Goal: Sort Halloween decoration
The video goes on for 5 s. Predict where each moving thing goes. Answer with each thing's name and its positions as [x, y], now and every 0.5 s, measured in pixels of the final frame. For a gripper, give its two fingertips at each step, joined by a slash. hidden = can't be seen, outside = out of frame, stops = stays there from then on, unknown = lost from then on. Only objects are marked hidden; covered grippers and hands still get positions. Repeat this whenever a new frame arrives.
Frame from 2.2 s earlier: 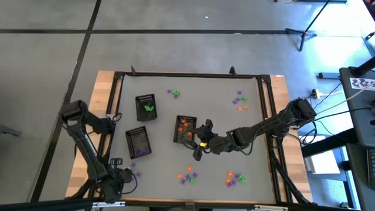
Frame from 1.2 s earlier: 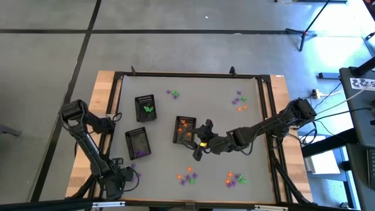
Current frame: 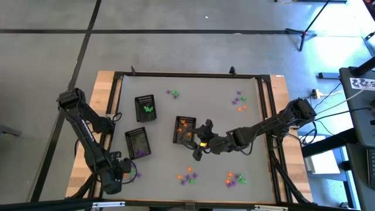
orange pumpkin: [125, 174] hidden hidden hidden hidden hidden hidden [187, 140] stops
robot's left gripper: [121, 176]/[121, 177] [119, 172]/[119, 178] [120, 171]/[120, 175] [119, 169]/[119, 169] [127, 161]/[127, 161] [168, 148]/[168, 148] [186, 132]/[185, 132] [178, 127]/[178, 132] [144, 157]/[143, 161] [125, 167]/[125, 171] [124, 167]/[124, 170]
robot's right gripper: [184, 140]/[189, 131] [184, 140]/[189, 131] [184, 140]/[189, 131] [184, 140]/[189, 131] [184, 140]/[188, 131] [185, 139]/[190, 130] [198, 138]/[204, 128] stops

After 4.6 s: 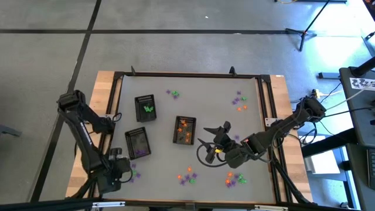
orange pumpkin: hidden hidden hidden hidden hidden [144, 164] [170, 148] [184, 132] [184, 135] stops
robot's left gripper: [124, 169]/[123, 173] [124, 166]/[124, 170] [126, 165]/[126, 169] [128, 168]/[127, 170] [126, 172]/[126, 172] [135, 167]/[135, 167] [169, 149]/[169, 149] [184, 131]/[184, 132] [172, 131]/[170, 136] [140, 165]/[139, 168] [133, 177]/[132, 182]

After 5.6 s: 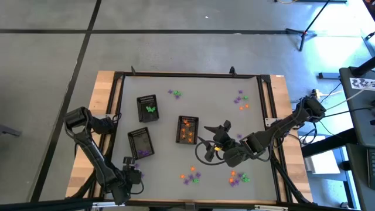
robot's left gripper: [135, 174]/[134, 180] [133, 174]/[132, 180] [134, 180]/[133, 186] [133, 180]/[132, 186] [133, 180]/[132, 186] [135, 182]/[134, 186] [132, 186]/[132, 186] [132, 187]/[132, 187] [129, 185]/[127, 190] [127, 181]/[125, 187] [125, 183]/[125, 184]

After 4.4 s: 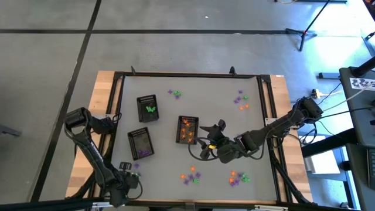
robot's left gripper: [127, 182]/[126, 188] [126, 182]/[125, 184] [125, 176]/[125, 176] [145, 158]/[145, 158] [162, 126]/[162, 126] [142, 138]/[142, 138] [137, 141]/[137, 144] [137, 160]/[136, 162] [134, 172]/[133, 174] [140, 173]/[139, 174] [141, 172]/[140, 173]

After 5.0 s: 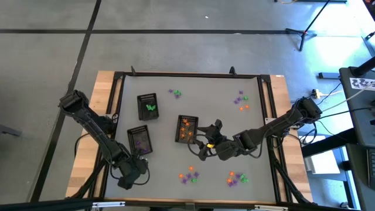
robot's left gripper: [141, 172]/[140, 173] [142, 170]/[140, 175] [140, 170]/[139, 175] [139, 171]/[138, 175] [136, 174]/[136, 174] [136, 169]/[136, 169] [127, 175]/[127, 176] [127, 168]/[125, 175] [127, 171]/[125, 177] [126, 173]/[125, 175] [126, 173]/[126, 173]

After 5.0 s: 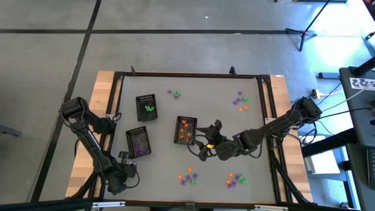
green bat: hidden hidden hidden hidden hidden hidden hidden hidden [143, 113] [147, 106] [148, 106]
robot's left gripper: [126, 173]/[126, 173] [127, 174]/[127, 174] [130, 173]/[128, 176] [131, 172]/[129, 176] [130, 171]/[127, 175] [131, 172]/[128, 176] [131, 176]/[131, 176] [136, 157]/[136, 158] [142, 118]/[142, 119] [147, 106]/[147, 106] [144, 102]/[146, 105]

